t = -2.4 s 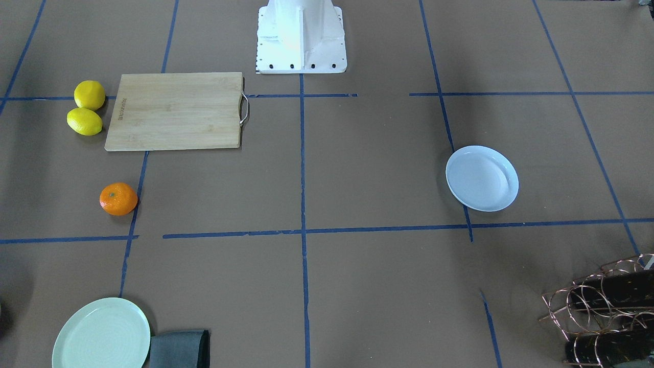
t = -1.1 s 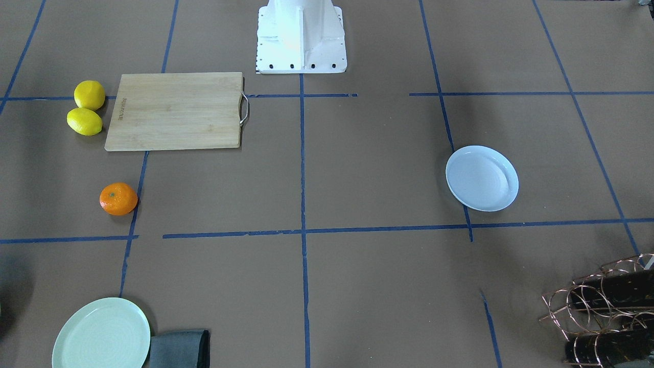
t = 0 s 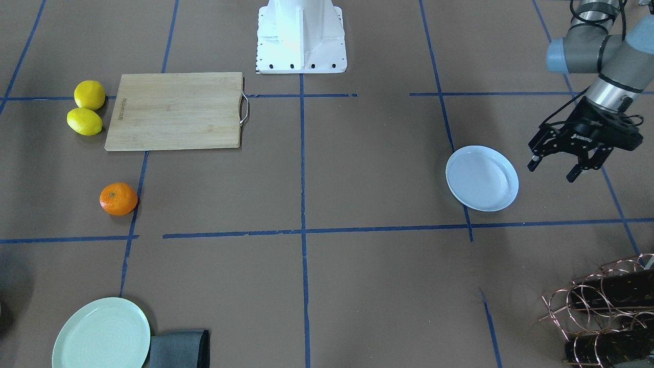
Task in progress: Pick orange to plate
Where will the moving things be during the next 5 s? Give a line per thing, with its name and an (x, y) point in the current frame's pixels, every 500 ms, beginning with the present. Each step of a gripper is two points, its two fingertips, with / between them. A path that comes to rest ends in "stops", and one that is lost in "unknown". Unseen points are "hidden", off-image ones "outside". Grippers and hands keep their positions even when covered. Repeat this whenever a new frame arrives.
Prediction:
light blue plate: (481, 178) (481, 178) (481, 178) (481, 178) (446, 182) (407, 188) (372, 190) (348, 188) (324, 186) (305, 184) (305, 184)
robot's left gripper: (569, 182)/(532, 171) (549, 189)/(516, 185) (533, 192)/(509, 189) (521, 191)/(503, 188) (506, 188)/(504, 188) (470, 189)/(469, 189) (391, 196)/(390, 196) (342, 190)/(341, 190) (339, 189)/(334, 188) (367, 188)/(338, 181) (494, 194)/(453, 177)

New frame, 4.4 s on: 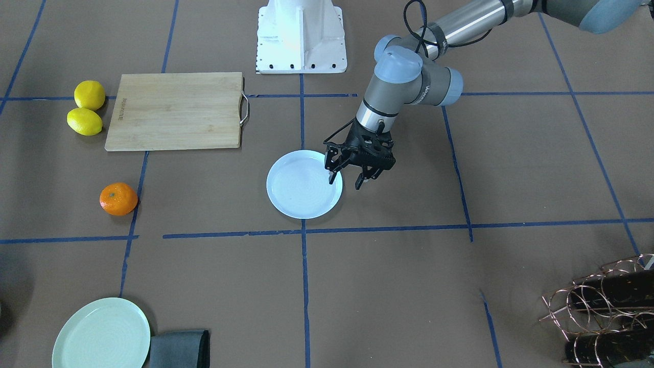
orange: (119, 198) (119, 198) (119, 198) (119, 198) (119, 198) (119, 198) (118, 199) (116, 200) (131, 201) (182, 199) (259, 193)
robot's left gripper: (356, 189)/(331, 183) (455, 191)/(415, 176) outside/(603, 169) outside outside stops
robot's right gripper: outside outside outside outside (100, 175)/(55, 190) (142, 198)/(102, 209) (139, 202)/(99, 214) (135, 200)/(95, 211) (141, 201)/(111, 210) (198, 202)/(167, 212) (277, 194)/(246, 199)

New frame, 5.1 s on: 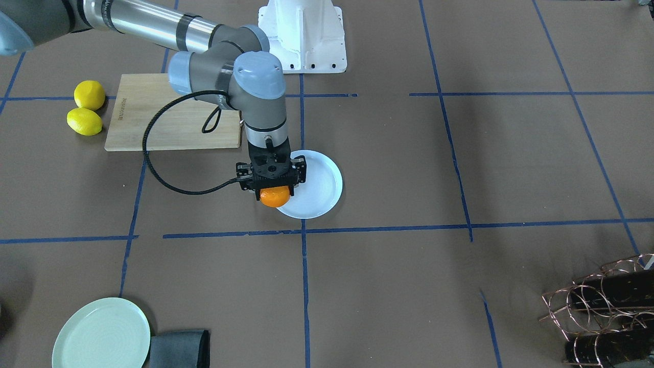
orange: (274, 192) (291, 187) (304, 183) stops
robot's right gripper: (289, 194)/(259, 199) (315, 188)/(287, 191) (319, 186)/(290, 188) (318, 187)/(280, 190) (219, 201)/(172, 212) (25, 202)/outside outside outside outside stops

